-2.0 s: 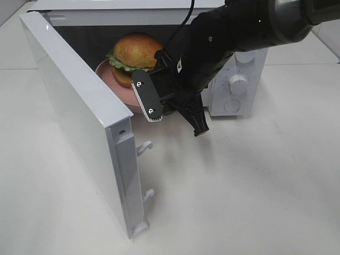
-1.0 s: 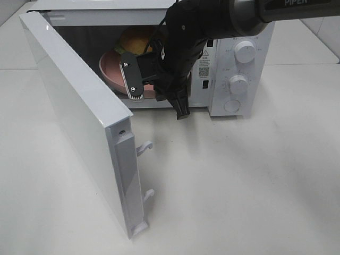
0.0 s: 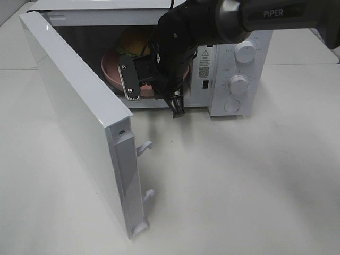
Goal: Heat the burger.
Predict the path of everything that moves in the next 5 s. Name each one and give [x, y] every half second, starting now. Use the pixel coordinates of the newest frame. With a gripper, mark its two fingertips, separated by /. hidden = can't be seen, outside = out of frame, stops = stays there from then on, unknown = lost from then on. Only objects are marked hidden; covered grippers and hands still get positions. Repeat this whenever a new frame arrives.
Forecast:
right gripper: [153, 80]/[157, 88] [149, 79]/[154, 88] [150, 76]/[154, 89] [150, 74]/[155, 91] [163, 75]/[166, 94] [185, 78]/[183, 98] [207, 81]/[200, 102] [235, 83]/[226, 103] [279, 91]/[268, 115] [326, 118]/[309, 138] [339, 147]/[326, 155]

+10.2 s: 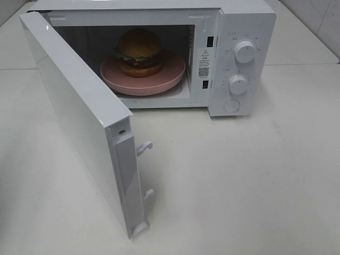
white microwave door: [88, 117] [88, 117] [88, 117] [90, 115] [102, 108] [117, 91] [129, 72] [127, 68] [127, 68] stops
left gripper: outside outside outside [9, 70]/[10, 75] [49, 79]/[51, 83] [88, 76]/[90, 80] [127, 66]/[129, 70] [159, 62]/[161, 66] [179, 57]/[181, 60] [193, 56]/[196, 60] [207, 52]/[210, 55]

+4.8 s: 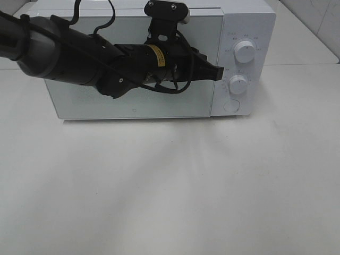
left gripper: [202, 56]/[206, 59] [211, 46]/[214, 50] [217, 38]/[221, 42] [201, 39]/[206, 44] [174, 46]/[180, 50] [132, 70]/[139, 74] [56, 57]/[61, 63] outside outside outside outside

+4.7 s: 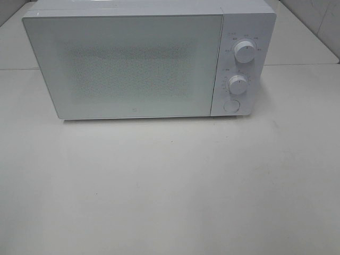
right gripper: outside outside outside outside outside outside outside [305, 74]/[325, 73] [277, 79]/[304, 81] [243, 78]/[273, 82] [223, 84]/[254, 85]

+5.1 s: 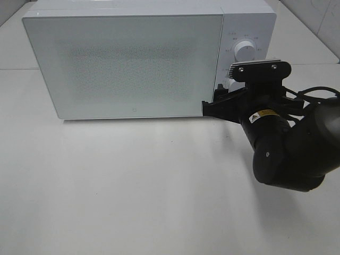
right gripper: [220, 87]/[252, 87] [217, 78]/[254, 79] [219, 81]/[253, 81] [229, 80]/[248, 84] [234, 77]/[245, 91] [240, 75]/[237, 95] [236, 73]/[235, 97] [232, 71]/[232, 100] [232, 68]/[228, 99] [237, 65]/[222, 93] [229, 109]/[210, 129]

